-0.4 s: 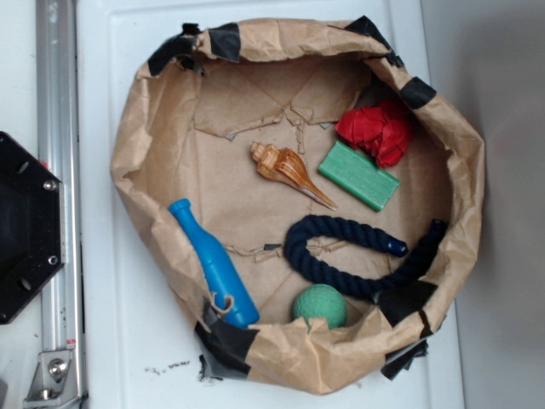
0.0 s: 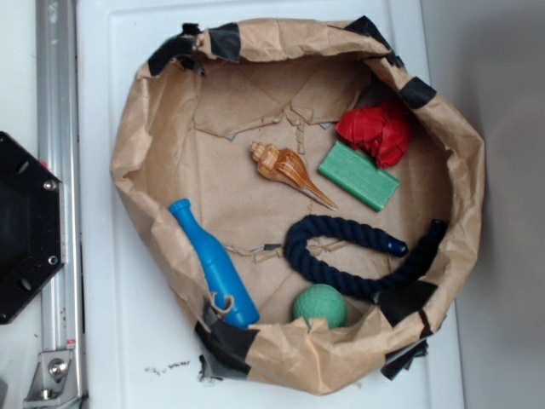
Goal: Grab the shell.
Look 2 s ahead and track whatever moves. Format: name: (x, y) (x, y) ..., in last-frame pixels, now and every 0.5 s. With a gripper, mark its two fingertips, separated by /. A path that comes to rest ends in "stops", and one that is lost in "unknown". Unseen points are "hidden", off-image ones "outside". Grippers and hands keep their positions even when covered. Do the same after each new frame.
black robot gripper: outside (140, 110)/(126, 229) (288, 128)/(227, 204) (302, 139)/(248, 202) (313, 158)/(274, 206)

